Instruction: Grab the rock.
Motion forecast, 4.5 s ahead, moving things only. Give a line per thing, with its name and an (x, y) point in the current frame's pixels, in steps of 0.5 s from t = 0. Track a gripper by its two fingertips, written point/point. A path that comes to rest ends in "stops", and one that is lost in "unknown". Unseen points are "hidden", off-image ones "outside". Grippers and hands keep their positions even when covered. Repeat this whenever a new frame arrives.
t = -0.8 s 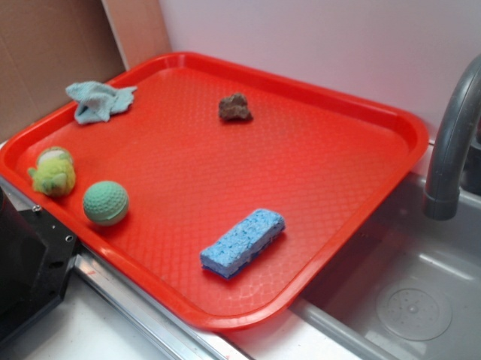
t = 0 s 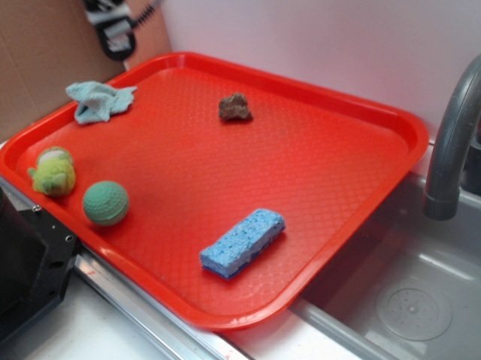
brown rock: (235, 108) (235, 108) (235, 108) (235, 108) (235, 108) (235, 108) hidden hidden (83, 39) (73, 36)
black robot gripper: (122, 58)/(117, 24) (132, 67)/(132, 32) (173, 84)/(177, 49) (200, 101)/(207, 67) (221, 118)/(232, 85) (227, 133)/(238, 99) (229, 138)/(238, 108) (202, 118)/(202, 92) (138, 74)/(113, 52) (105, 55)/(68, 33)

